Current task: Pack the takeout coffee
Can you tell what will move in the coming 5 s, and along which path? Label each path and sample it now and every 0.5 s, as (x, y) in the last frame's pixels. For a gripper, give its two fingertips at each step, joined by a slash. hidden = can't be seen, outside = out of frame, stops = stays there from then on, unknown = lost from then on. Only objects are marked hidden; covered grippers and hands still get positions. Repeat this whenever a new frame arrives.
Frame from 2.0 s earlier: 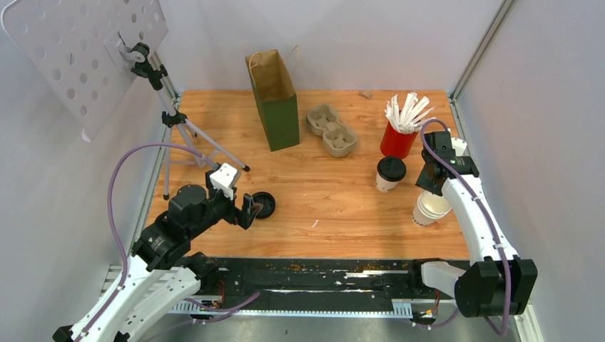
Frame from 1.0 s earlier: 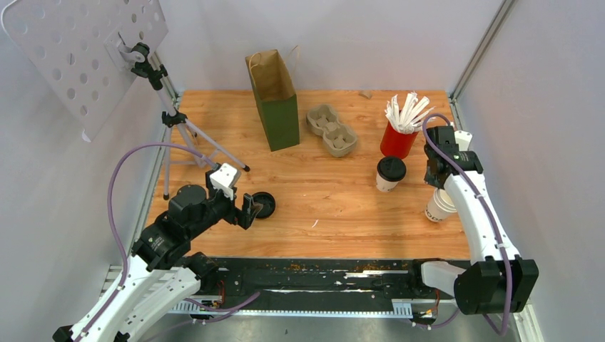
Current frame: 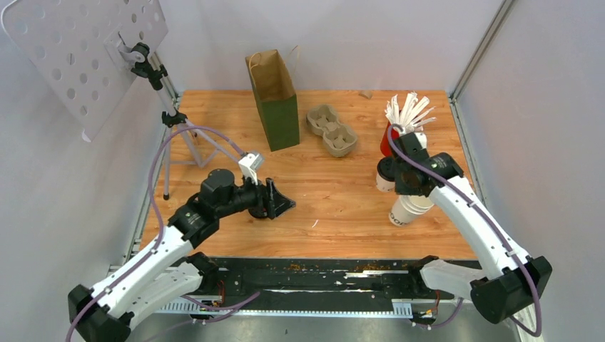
stack of white paper cups: (409, 209) (366, 215) (362, 213) (361, 210) (361, 210) (361, 210) (361, 210) (361, 210) (363, 209) (372, 208) (399, 202)
white paper cup: (413, 205) (369, 210) (365, 206) (368, 198) (336, 184) (325, 200) stops
robot's left gripper: (279, 195)/(294, 202) (315, 204)/(325, 206) (338, 207)/(347, 207) (333, 201)/(343, 203) (251, 159)/(272, 161) (213, 170)/(239, 171) (210, 177)/(239, 179) (218, 180)/(246, 188) (222, 183)/(249, 196) stops
robot's right gripper: (405, 190)/(407, 190) (359, 196)/(361, 195) (357, 189)/(359, 189) (362, 184)/(364, 184) (331, 171)/(333, 171) (307, 199)/(308, 198) (301, 207)/(312, 198) (336, 196)/(351, 189) (345, 209)/(357, 203) (358, 208)/(362, 207) (393, 195)/(397, 195)

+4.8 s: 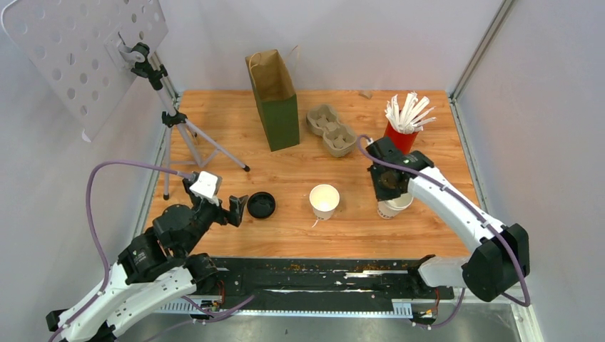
stack of white paper cups: (393, 202) (413, 202) (424, 202) stops
robot's left gripper: (219, 183)/(247, 195) (231, 185)/(258, 197) (254, 194)/(272, 201) (266, 197)/(276, 200) (269, 199)/(277, 202) (270, 201)/(279, 204) (270, 200)/(281, 203) (274, 202)/(280, 204) (276, 202)/(280, 203) (282, 199)/(282, 199) (281, 194)/(281, 194)
robot's right gripper: (381, 199)/(385, 198) (412, 193)/(417, 194) (403, 187)/(424, 188) (386, 176)/(416, 176) (379, 183)/(407, 183) (377, 188)/(404, 188) (374, 188)/(399, 186) (373, 188)/(398, 186) (373, 188)/(397, 186) (374, 188)/(397, 186) (369, 185)/(391, 180)

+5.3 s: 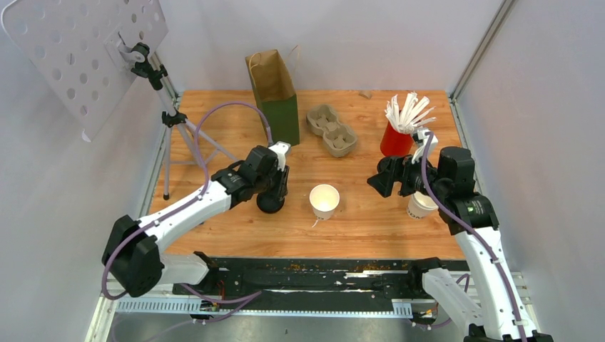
black cup lid: (270, 199) (270, 199) (273, 197) (281, 190) (292, 180) (312, 169) (318, 168) (319, 173) stops
robot's left gripper: (280, 190)/(286, 192) (281, 196)/(288, 198) (285, 198)/(285, 198) (284, 191)/(284, 191) (294, 181)/(294, 181) (311, 161)/(311, 161) (313, 162)/(313, 162) (314, 166)/(314, 166) stops
robot's right gripper: (368, 179)/(389, 174) (368, 180)/(388, 175) (368, 180)/(389, 175) (365, 180)/(385, 174) (339, 188)/(355, 165) (326, 188)/(341, 155) (318, 192)/(331, 157) (314, 195)/(326, 160) stops

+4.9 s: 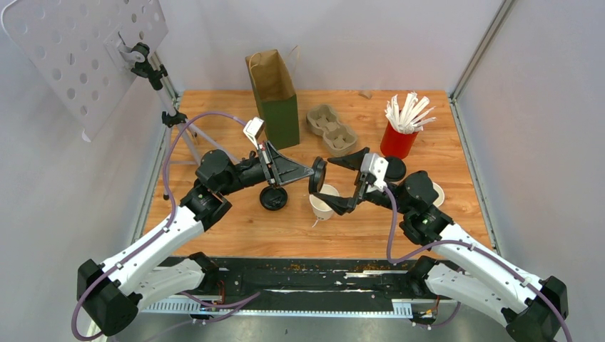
black cup lid: (318, 176) (318, 177) (318, 176) (320, 175) (326, 175) (330, 190) (327, 196) (326, 197) stops
robot's left gripper: (313, 169)/(313, 169) (313, 170)/(313, 170) (313, 170)/(313, 170) (313, 171)/(314, 169) (288, 168)/(304, 168) (243, 178)/(268, 185) (235, 186)/(261, 195) stops
robot's right gripper: (313, 193)/(326, 160) (314, 195)/(325, 162) (314, 193)/(324, 164) (315, 192)/(325, 164) (321, 187)/(335, 168) (325, 194)/(345, 183) (320, 200)/(341, 188) (318, 200)/(338, 188) (315, 206)/(336, 192) stops

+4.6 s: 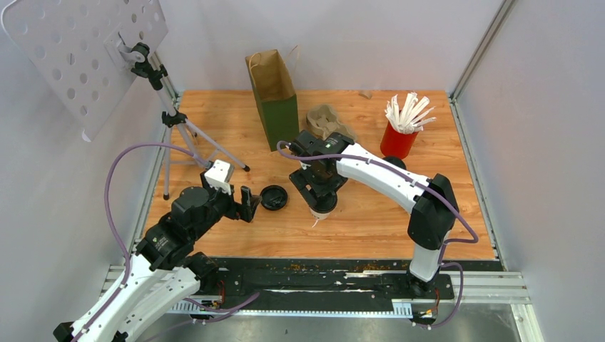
robot's left gripper: (235, 186)/(260, 196) (235, 187)/(260, 196) (238, 188)/(263, 197) (278, 188)/(294, 193) (298, 187)/(308, 190) (305, 193)/(310, 194) (306, 194)/(309, 195) (304, 206)/(309, 206) (301, 188)/(310, 189) (307, 193)/(313, 194) (311, 191)/(314, 192)
robot's right gripper: (313, 205)/(334, 190) (312, 203)/(333, 188) (310, 199)/(332, 184) (323, 188)/(338, 180) (323, 188)/(335, 181) (323, 193)/(333, 188) stops

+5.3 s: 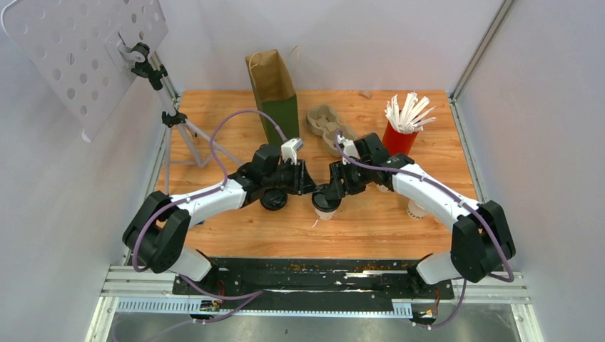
robot's left gripper: (312, 187)/(318, 188) (309, 188)/(319, 191) (308, 188)/(317, 191) (309, 191)/(316, 193) (310, 191)/(316, 193) (311, 193)/(316, 194) (311, 204)/(317, 205) (308, 197)/(317, 198) (311, 197)/(317, 197) stops
robot's right gripper: (326, 198)/(338, 194) (330, 193)/(344, 190) (331, 190)/(340, 187) (332, 192)/(337, 190) (332, 194)/(337, 192) (331, 193)/(337, 191) (331, 175)/(341, 172) (334, 191)/(344, 189) (333, 194)/(340, 192) (334, 200)/(340, 199) (334, 200)/(339, 199)

